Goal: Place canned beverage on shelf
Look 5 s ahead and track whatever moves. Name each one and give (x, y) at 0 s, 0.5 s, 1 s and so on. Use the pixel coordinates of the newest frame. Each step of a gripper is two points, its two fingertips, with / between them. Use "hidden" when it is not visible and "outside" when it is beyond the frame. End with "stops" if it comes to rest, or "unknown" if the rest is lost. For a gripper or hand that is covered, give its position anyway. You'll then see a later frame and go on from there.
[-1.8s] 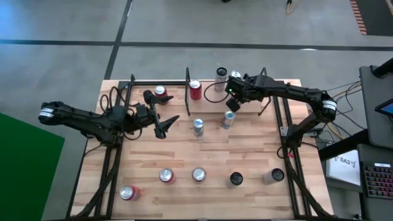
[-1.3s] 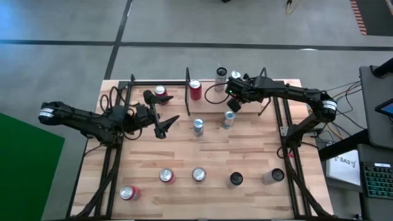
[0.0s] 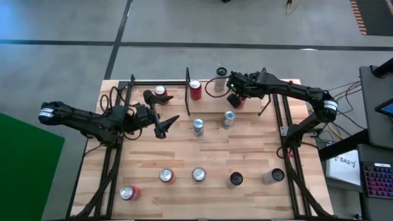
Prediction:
robot's right gripper: (242, 90)/(242, 90) (243, 91)/(243, 91) (243, 92)/(243, 92) (248, 92)/(248, 92) (247, 90)/(247, 90) (244, 93)/(244, 93) (246, 94)/(246, 94) (248, 92)/(248, 92) (244, 92)/(244, 92) (249, 93)/(249, 93) (251, 94)/(251, 94)

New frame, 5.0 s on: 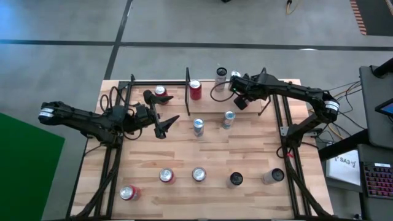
robot's right gripper: (251, 94)/(251, 94) (252, 94)/(252, 94) (252, 93)/(252, 93) (242, 90)/(242, 90) (244, 91)/(244, 91) (247, 89)/(247, 89) (248, 88)/(248, 88) (249, 85)/(249, 85) (248, 100)/(248, 100) (252, 100)/(252, 100) (253, 96)/(253, 96)

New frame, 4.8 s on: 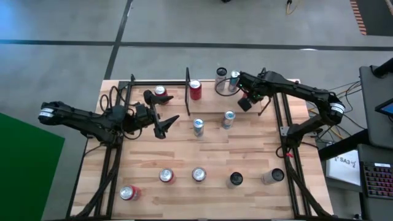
red soda can with white lettering: (249, 92) (248, 91) (247, 91) (247, 88) (247, 87) (248, 85) stops
robot's right gripper: (253, 97)/(253, 97) (252, 97)/(252, 97) (249, 94)/(249, 94) (248, 90)/(248, 90) (248, 88)/(248, 88) (250, 90)/(250, 90) (251, 89)/(251, 89) (251, 87)/(251, 87) (253, 89)/(253, 89) (250, 88)/(250, 88) (250, 85)/(250, 85)

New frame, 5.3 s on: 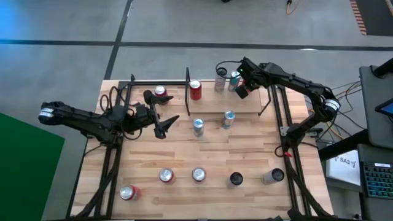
robot's left gripper: (173, 97)/(179, 115) (173, 97)/(179, 115) (174, 97)/(179, 115) (174, 97)/(179, 115) (179, 104)/(183, 122) (183, 110)/(186, 127) (194, 120)/(196, 138) (193, 138)/(192, 157) (198, 155)/(196, 175) (200, 162)/(200, 181) (201, 164)/(202, 182)
robot's right gripper: (250, 85)/(250, 85) (249, 84)/(249, 84) (250, 84)/(250, 84) (249, 83)/(249, 83) (249, 84)/(249, 84) (241, 100)/(241, 100) (235, 120)/(235, 120) (236, 131)/(236, 131) (234, 142)/(234, 142) (232, 160)/(232, 160) (232, 167)/(232, 167)

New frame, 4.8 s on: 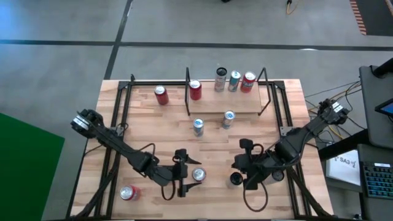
red soda can with silver top: (199, 176) (199, 176) (199, 176) (199, 176) (199, 175) (199, 175) (200, 175) (201, 167) (201, 155) (201, 127) (202, 107)
robot's left gripper: (201, 164)/(202, 182) (202, 167)/(201, 186) (201, 164)/(201, 182) (201, 163)/(202, 180) (202, 165)/(202, 182) (203, 166)/(203, 182) (203, 167)/(203, 180) (205, 166)/(204, 180) (202, 143)/(204, 158) (202, 113)/(205, 126) (202, 95)/(204, 107)
robot's right gripper: (232, 166)/(232, 166) (232, 167)/(232, 167) (232, 166)/(232, 166) (232, 166)/(232, 166) (232, 166)/(232, 166) (232, 166)/(232, 166) (230, 165)/(230, 165) (229, 163)/(229, 163) (228, 160)/(228, 160) (229, 151)/(229, 151) (225, 134)/(225, 134)

